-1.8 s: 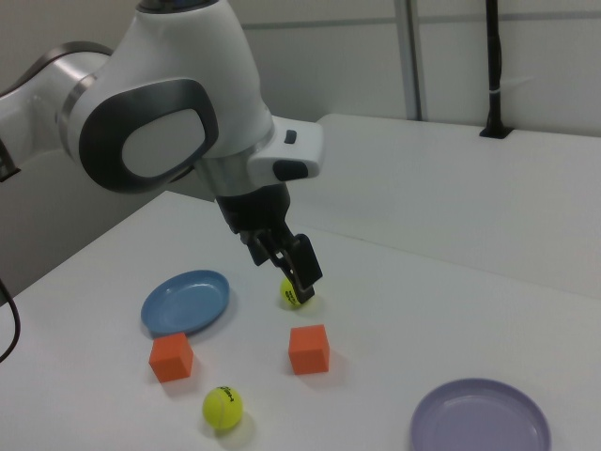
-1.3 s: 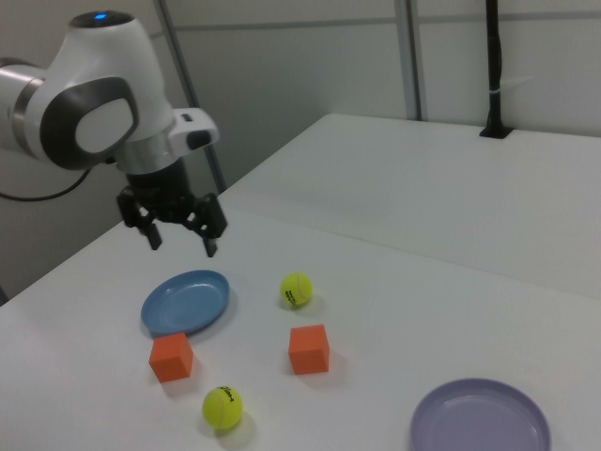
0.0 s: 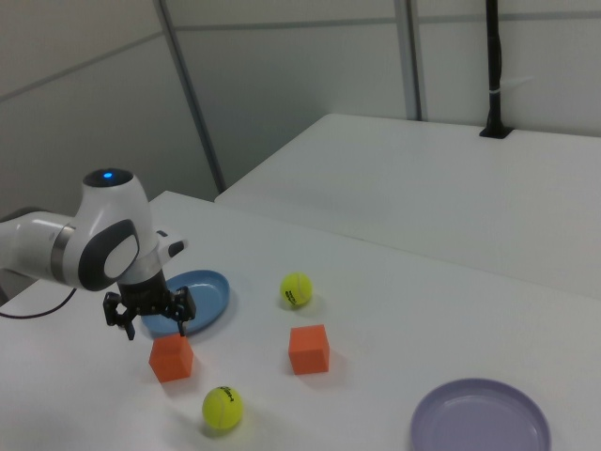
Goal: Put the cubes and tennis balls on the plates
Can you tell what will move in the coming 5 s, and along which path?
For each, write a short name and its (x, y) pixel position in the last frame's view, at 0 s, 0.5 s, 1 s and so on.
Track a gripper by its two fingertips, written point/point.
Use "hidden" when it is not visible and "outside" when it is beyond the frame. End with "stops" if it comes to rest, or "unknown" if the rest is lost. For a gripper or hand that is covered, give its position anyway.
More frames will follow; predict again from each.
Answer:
orange cube: (171, 357) (170, 357) (170, 357) (170, 351) (173, 323) (177, 294) (177, 302) stops
gripper: (183, 332)/(135, 335) (183, 342)/(137, 346) (191, 357)/(146, 361) (183, 363)/(153, 367) (185, 293)/(156, 297) (191, 302)/(165, 304) (189, 301)/(163, 300) (198, 294)/(162, 288) (271, 278)/(227, 276) (325, 299)/(274, 301) (326, 323)/(275, 326)

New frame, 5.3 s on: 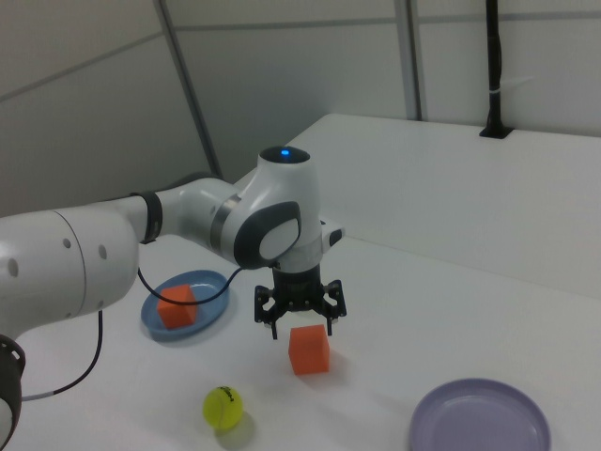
orange cube: (309, 350) (308, 350) (305, 346) (298, 327) (235, 274) (207, 269) (187, 277) (168, 285) stops
gripper: (328, 334)/(278, 337) (329, 348)/(281, 352) (323, 350)/(287, 353) (315, 327)/(283, 330) (253, 268)/(223, 267) (187, 262)/(160, 261) (174, 277)/(147, 276) (183, 284)/(157, 283) (186, 283)/(152, 279) (161, 253)/(120, 248) (213, 316)/(175, 295)

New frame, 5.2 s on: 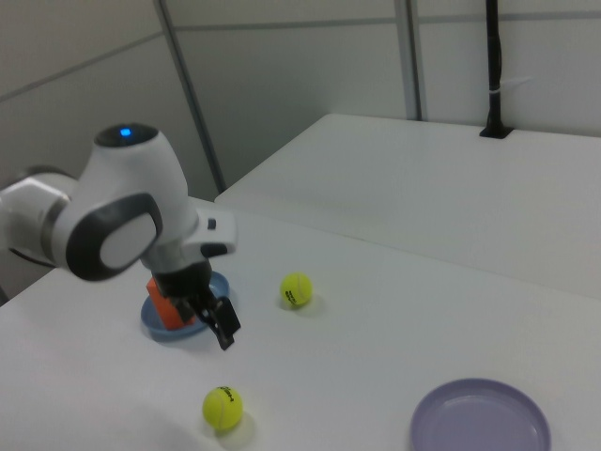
yellow tennis ball: (223, 408) (223, 408) (224, 406) (228, 400) (231, 395) (333, 362) (414, 384) (488, 417) (499, 423) stops
gripper: (227, 345)/(190, 320) (233, 384)/(197, 358) (235, 404)/(201, 380) (232, 425)/(200, 400) (233, 417)/(210, 399) (333, 374)/(309, 350) (466, 423)/(438, 390) (507, 449)/(479, 416) (506, 442)/(468, 396) (436, 327)/(396, 296) (328, 279)/(294, 255)

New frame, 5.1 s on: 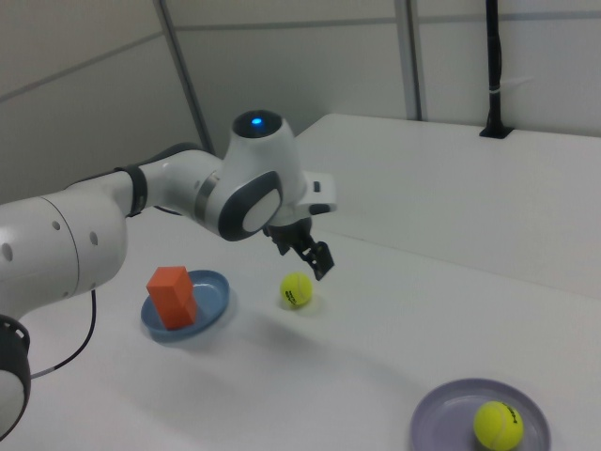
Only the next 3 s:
yellow tennis ball: (297, 289) (297, 289) (308, 282) (322, 273) (336, 264) (383, 327) (430, 389)
gripper: (320, 277)/(286, 254) (299, 281)/(269, 263) (309, 300)/(279, 285) (311, 291)/(290, 280) (346, 279)/(324, 264) (418, 371)/(395, 349) (458, 431)/(434, 403)

